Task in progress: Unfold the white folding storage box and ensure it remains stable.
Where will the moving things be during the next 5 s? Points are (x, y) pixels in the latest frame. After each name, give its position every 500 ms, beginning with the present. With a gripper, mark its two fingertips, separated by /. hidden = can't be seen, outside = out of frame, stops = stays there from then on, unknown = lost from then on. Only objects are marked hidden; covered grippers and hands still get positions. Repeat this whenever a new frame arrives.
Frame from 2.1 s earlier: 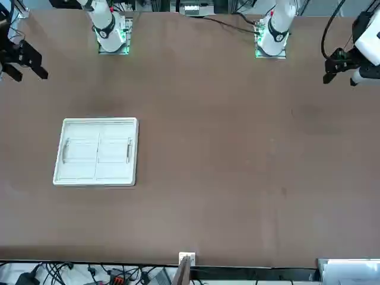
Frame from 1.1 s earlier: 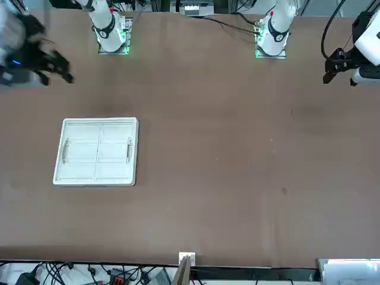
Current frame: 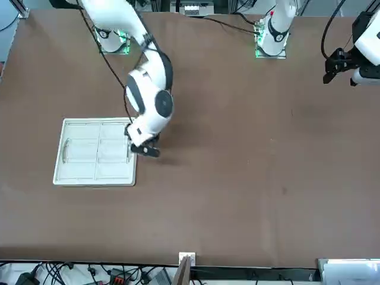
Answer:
left gripper: (129, 137)/(129, 148) (128, 142)/(128, 150) (128, 144)/(127, 151) (127, 145)/(126, 152) stops

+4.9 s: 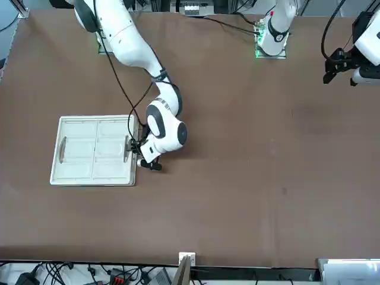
white folding storage box: (94, 151) (92, 150) (90, 151) (88, 151) (86, 150) (85, 149) (84, 147) (82, 146) stops
left gripper: (128, 148)/(128, 150) (126, 147)/(126, 149) (124, 146)/(124, 149) (122, 145)/(122, 148) (120, 143)/(120, 146) (119, 142)/(119, 145) (119, 141)/(119, 144) (118, 140)/(118, 143) stops

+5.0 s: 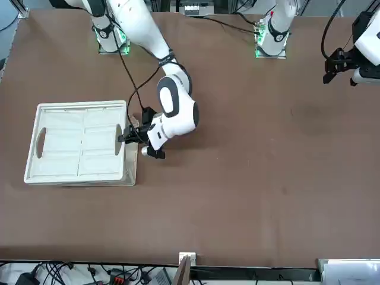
left gripper: (118, 138)/(118, 141) (118, 137)/(118, 140) (118, 137)/(118, 140) (118, 137)/(118, 140) (120, 137)/(120, 140) (126, 135)/(127, 139) (128, 133)/(129, 136) (125, 131)/(126, 134) (107, 119)/(109, 125) (114, 125)/(115, 129) (110, 137)/(110, 141)

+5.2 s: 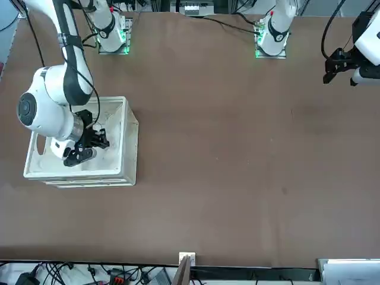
left gripper: (108, 142)/(108, 146) (116, 142)/(116, 146) (122, 140)/(121, 144) (122, 139)/(122, 142) (118, 138)/(117, 142) (107, 137)/(105, 141) (88, 132)/(86, 136) (75, 132)/(73, 136) (67, 135)/(65, 139) (59, 138)/(58, 142) (65, 132)/(64, 137)

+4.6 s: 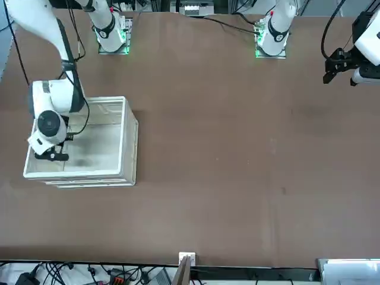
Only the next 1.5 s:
left gripper: (57, 138)/(56, 142) (63, 130)/(61, 135) (53, 119)/(52, 123) (49, 105)/(47, 109)

